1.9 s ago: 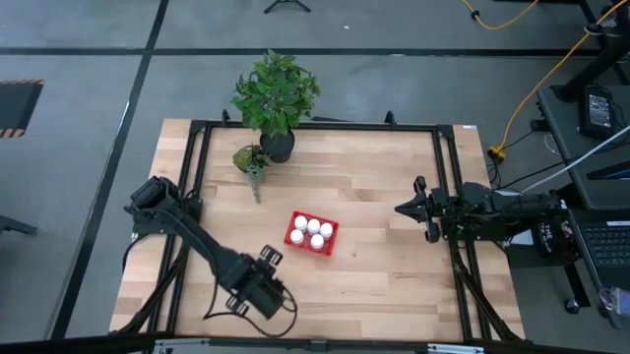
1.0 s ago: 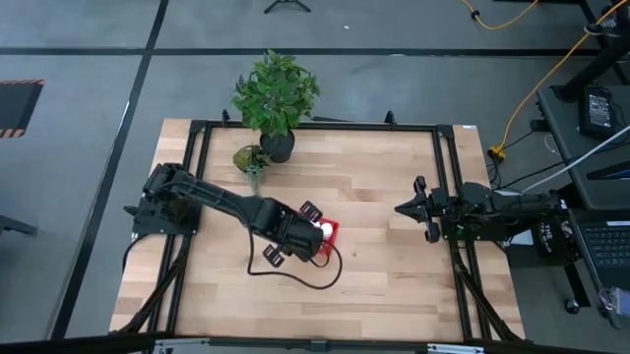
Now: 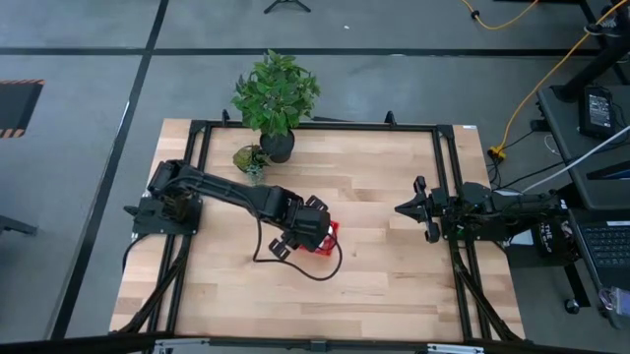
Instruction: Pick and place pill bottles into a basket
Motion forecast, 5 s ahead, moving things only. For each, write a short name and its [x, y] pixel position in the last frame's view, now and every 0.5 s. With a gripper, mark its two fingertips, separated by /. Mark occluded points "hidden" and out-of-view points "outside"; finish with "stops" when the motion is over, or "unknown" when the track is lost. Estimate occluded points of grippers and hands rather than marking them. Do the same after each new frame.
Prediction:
robot's left gripper: [312, 230]/[305, 238] [309, 233]/[302, 241] [307, 232]/[300, 240] [301, 225]/[294, 233] [290, 240]/[283, 250] [273, 275]/[267, 285] [266, 276]/[260, 285] [266, 274]/[257, 289] [279, 259]/[269, 278] [297, 225]/[287, 244] [298, 229]/[287, 240]

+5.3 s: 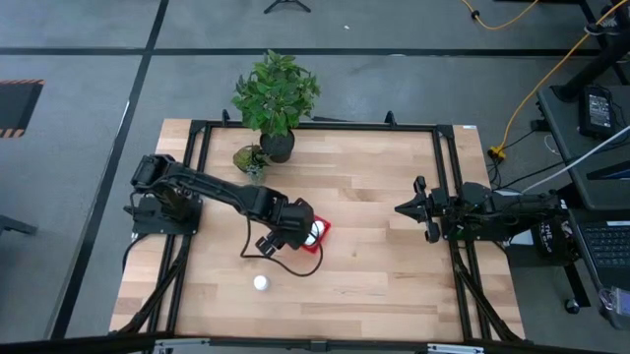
white pill bottle: [318, 227] [318, 227] [318, 227] [316, 230] [313, 232] [312, 233] [311, 234] stops
white pill bottle: [310, 238] [310, 238] [310, 239] [308, 241] [305, 243] [303, 244] stops

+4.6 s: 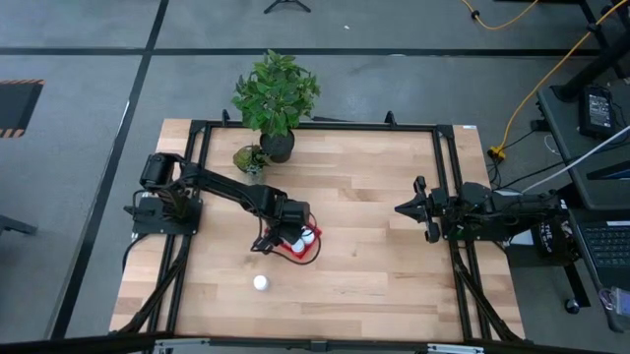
white pill bottle: hidden hidden hidden hidden [321, 205] [323, 203] [326, 199] stops
robot's left gripper: [289, 234]/[282, 242] [291, 233]/[284, 241] [288, 229]/[281, 237] [286, 225]/[279, 234] [319, 201]/[316, 214] [326, 199]/[323, 213] [325, 190]/[324, 203] [330, 190]/[329, 203] [331, 187]/[331, 200] [329, 188]/[328, 201] [329, 192]/[328, 205]
robot's right gripper: [396, 210]/[395, 209] [396, 210]/[395, 209] [396, 210]/[395, 209] [396, 210]/[395, 209] [396, 210]/[395, 209] [397, 209]/[397, 208] [441, 182]/[441, 181] [451, 173]/[451, 172] [406, 180]/[405, 179] [356, 210]/[355, 192] [333, 213]/[332, 189]

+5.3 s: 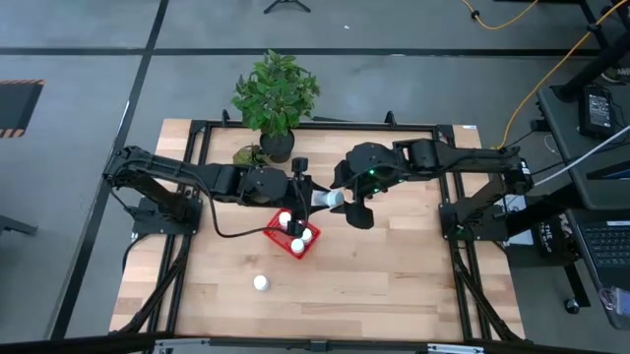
white pill bottle: [328, 199] [327, 198] [315, 205] [304, 211] [292, 218] [288, 222] [287, 227] [292, 227] [295, 227] [297, 228] [299, 230]
robot's left gripper: [330, 191]/[329, 205] [330, 190]/[329, 203] [325, 186]/[325, 203] [291, 161]/[296, 182] [269, 144]/[276, 166] [257, 132]/[266, 156] [243, 120]/[252, 144] [248, 127]/[257, 151] [248, 127]/[257, 151] [249, 131]/[257, 154] [250, 133]/[258, 157]
robot's right gripper: [331, 212]/[331, 190] [331, 206]/[331, 195] [336, 205]/[336, 194] [337, 214]/[336, 202] [301, 224]/[299, 213] [298, 224]/[296, 214] [295, 229]/[293, 219] [305, 231]/[302, 221] [304, 228]/[302, 218] [316, 227]/[314, 217] [320, 226]/[318, 217]

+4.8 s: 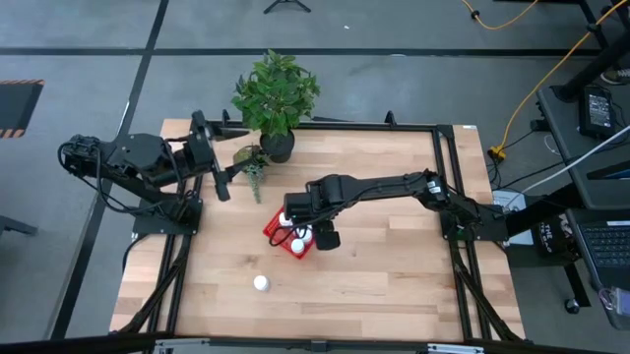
white pill bottle: [299, 229] [299, 231] [297, 230] [295, 228] [293, 229] [291, 231] stops
robot's right gripper: [318, 227]/[316, 217] [320, 229]/[318, 219] [315, 230]/[312, 221] [313, 222]/[311, 213] [308, 223]/[306, 213] [306, 225]/[303, 216] [302, 227]/[300, 218] [303, 228]/[301, 219] [300, 227]/[297, 218] [300, 227]/[297, 218] [305, 229]/[303, 220]

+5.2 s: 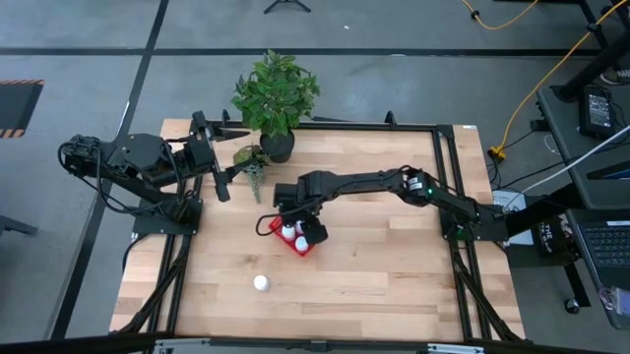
robot's left gripper: [250, 133]/[258, 157] [250, 133]/[258, 157] [253, 136]/[260, 160] [248, 133]/[256, 156] [248, 133]/[256, 156] [253, 133]/[261, 156] [260, 131]/[269, 153] [261, 136]/[269, 158] [266, 158]/[267, 181] [266, 217]/[258, 236] [254, 256]/[240, 274]
robot's right gripper: [305, 228]/[302, 220] [304, 229]/[300, 217] [302, 220]/[298, 206] [309, 200]/[306, 184] [382, 190]/[379, 176] [418, 192]/[416, 183] [405, 211]/[402, 203] [396, 214]/[395, 206] stops

